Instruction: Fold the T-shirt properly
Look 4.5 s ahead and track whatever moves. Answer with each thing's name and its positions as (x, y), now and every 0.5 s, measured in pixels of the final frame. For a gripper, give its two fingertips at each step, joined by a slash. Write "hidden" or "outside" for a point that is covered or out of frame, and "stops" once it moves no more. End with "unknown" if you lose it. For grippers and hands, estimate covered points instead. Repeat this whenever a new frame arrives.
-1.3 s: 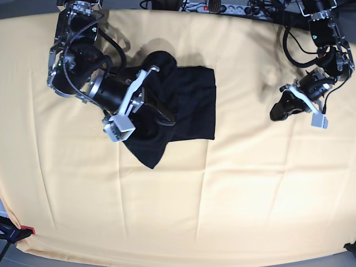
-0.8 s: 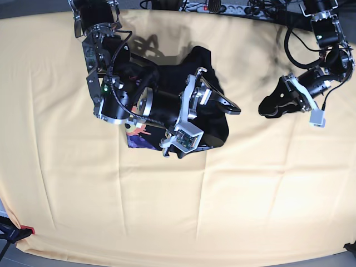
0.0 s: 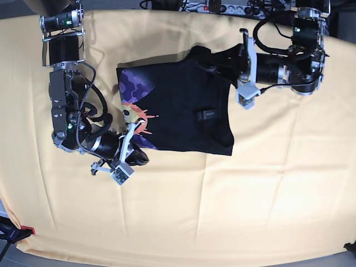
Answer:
black printed T-shirt: (176, 106) (176, 106) (174, 116) (176, 122) stops
robot's left gripper: (192, 62)/(192, 62) (182, 55)/(181, 55) (193, 93)/(193, 92) (210, 143)/(210, 143) (242, 169)/(242, 169) (257, 91)/(257, 90) outside outside outside unknown
robot's right gripper: (149, 162)/(148, 163) (150, 144)/(150, 145) (137, 132)/(137, 133) (151, 86)/(150, 87) (107, 123)/(107, 123) (65, 63)/(64, 64) outside outside outside unknown

